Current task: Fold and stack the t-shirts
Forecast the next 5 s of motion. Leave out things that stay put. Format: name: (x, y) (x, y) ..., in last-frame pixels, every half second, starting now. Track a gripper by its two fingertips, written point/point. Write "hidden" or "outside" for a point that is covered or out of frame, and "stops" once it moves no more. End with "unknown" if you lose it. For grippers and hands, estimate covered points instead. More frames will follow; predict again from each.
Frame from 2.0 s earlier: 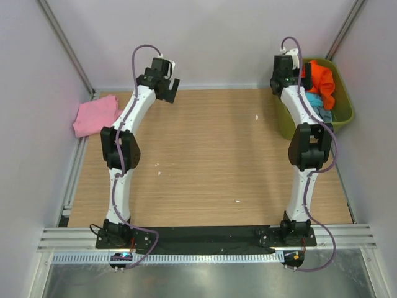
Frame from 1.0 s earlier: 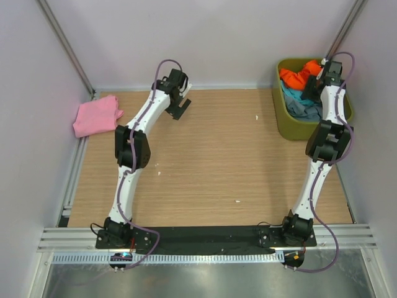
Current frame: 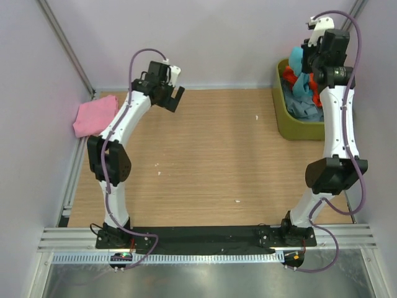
turquoise t-shirt: (302, 74) (263, 86) (216, 109) (199, 134) (199, 145) (198, 148) (198, 148) (197, 146) (187, 129) (178, 116) (193, 156)
robot's left gripper: (154, 99)/(173, 107) (153, 122)/(173, 132) (113, 108)/(136, 105) (136, 124)/(154, 120) (143, 139)/(159, 136) (138, 140)/(153, 136) (136, 141)/(152, 138) (137, 143)/(152, 139) (136, 144)/(151, 139) (125, 127)/(140, 120) (128, 124)/(142, 116)
robot's right gripper: (304, 61)/(307, 61) (228, 61)/(230, 59) (239, 34)/(242, 32) (231, 143)/(244, 133) (202, 120)/(212, 112) (192, 121)/(200, 115) (203, 119)/(211, 115) (204, 125)/(206, 124) (195, 104)/(195, 103) (194, 67)/(194, 67) (239, 110)/(241, 109)

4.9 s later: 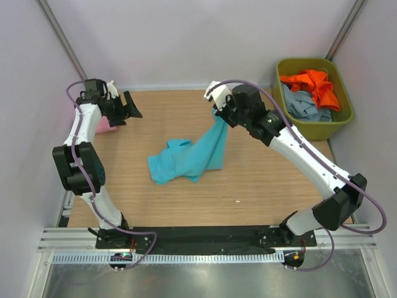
turquoise t-shirt: (190, 156) (198, 157) (205, 157) (210, 158) (209, 158) (200, 146) (194, 121) (191, 140) (190, 159) stops
robot's left gripper: (127, 123)/(141, 116) (132, 126)/(145, 118) (167, 147)/(177, 143) (174, 152)/(180, 149) (180, 154)/(180, 154) (173, 141)/(173, 141) (158, 99)/(158, 99) (150, 129)/(162, 128) stops
robot's right gripper: (224, 111)/(224, 111) (229, 104)/(243, 97) (222, 118)/(236, 112) (225, 132)/(238, 127) (231, 144)/(243, 140) (231, 138)/(231, 138) (229, 94)/(229, 94) (226, 137)/(238, 136) (221, 128)/(232, 127) (224, 138)/(230, 137) (225, 139)/(225, 139)

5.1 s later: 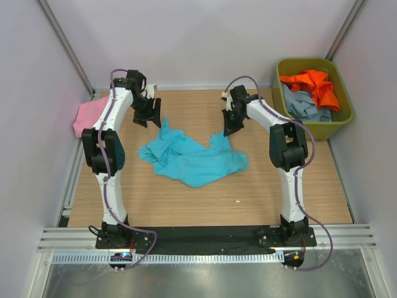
turquoise t-shirt: (190, 159) (195, 128) (201, 137) (202, 138) (202, 138) (202, 138) (202, 139) stops
robot's left gripper: (148, 127)/(160, 126) (145, 119)/(157, 119) (147, 121)/(159, 121) (158, 122)/(166, 122) (163, 118)/(170, 117) (167, 117)/(168, 117) (165, 118)/(165, 118) (162, 112)/(162, 112) (161, 121)/(161, 121) (165, 122)/(165, 122) (165, 122)/(165, 122)
robot's right gripper: (225, 135)/(225, 135) (226, 81)/(226, 81) (231, 117)/(231, 117) (227, 121)/(227, 121) (230, 121)/(230, 121) (230, 122)/(230, 122) (213, 133)/(216, 131) (219, 105)/(227, 103) (213, 130)/(217, 127) (215, 140)/(218, 136) (211, 147)/(213, 143)

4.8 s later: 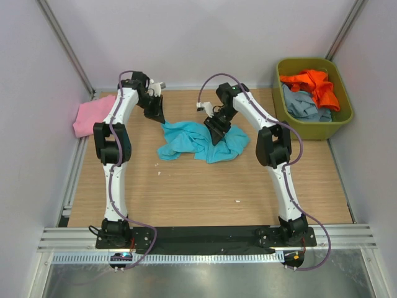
turquoise t-shirt: (203, 141) (203, 141) (200, 134) (203, 104) (204, 103) (205, 134) (198, 152) (196, 155) stops
robot's left gripper: (165, 122)/(165, 122) (165, 122)/(165, 122) (164, 115)/(164, 115) (144, 73)/(144, 73) (126, 41)/(126, 41) (136, 75)/(136, 75) (150, 110)/(150, 110) (153, 118)/(153, 118) (155, 122)/(155, 122) stops
robot's right gripper: (213, 145)/(216, 141) (211, 146)/(212, 144) (215, 127)/(215, 127) (256, 56)/(256, 56) (287, 46)/(287, 46) (269, 73)/(269, 73) (238, 110)/(238, 110) (221, 157)/(226, 152) (220, 148)/(224, 142) (216, 158)/(217, 153) (220, 164)/(222, 159)

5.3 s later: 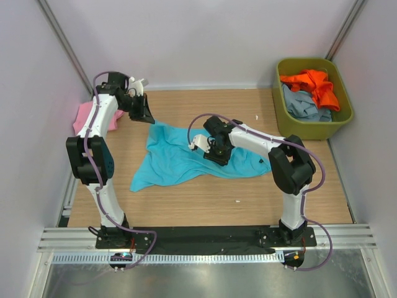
turquoise t-shirt: (196, 156) (196, 156) (196, 156) (196, 156) (196, 156) (196, 156) (196, 156) (196, 156) (196, 156) (196, 155) (200, 141)
robot's left gripper: (155, 122)/(155, 122) (155, 122)/(155, 122) (155, 121)/(155, 121) (155, 121)/(155, 121) (155, 121)/(155, 121) (155, 120)/(155, 120) (155, 121)/(155, 121) (155, 121)/(155, 121) (155, 121)/(155, 121) (153, 118)/(153, 118) (144, 100)/(144, 100)
robot's right gripper: (222, 165)/(223, 160) (222, 165)/(223, 160) (224, 165)/(224, 165) (230, 150)/(230, 150) (233, 144)/(234, 140) (228, 151)/(230, 144) (221, 155)/(222, 148) (223, 157)/(224, 151) (225, 154)/(225, 152) (226, 142)/(226, 142) (251, 83)/(251, 83)

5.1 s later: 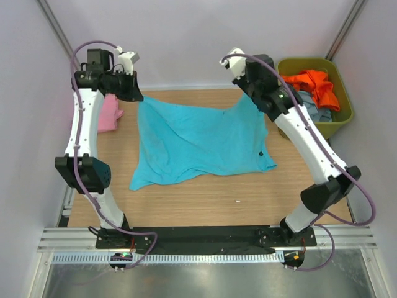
turquoise t-shirt: (201, 140) (210, 120) (236, 120) (213, 160) (197, 170) (200, 145) (200, 143) (200, 142) (200, 143) (199, 147) (199, 150)
robot's left gripper: (143, 98)/(143, 98) (116, 75)/(116, 75) (94, 82)/(94, 82) (107, 89)/(107, 89) (138, 121)/(138, 121) (138, 104)/(138, 104) (146, 102)/(146, 102) (136, 100)/(136, 100) (133, 105)/(133, 105) (129, 111)/(129, 111) (130, 120)/(130, 120)
robot's right gripper: (253, 81)/(253, 81) (302, 66)/(302, 66) (375, 59)/(375, 59) (313, 70)/(313, 70) (249, 97)/(249, 97) (244, 81)/(244, 81) (244, 84)/(244, 84) (250, 87)/(250, 87) (253, 85)/(253, 85) (251, 95)/(251, 95) (253, 103)/(253, 103)

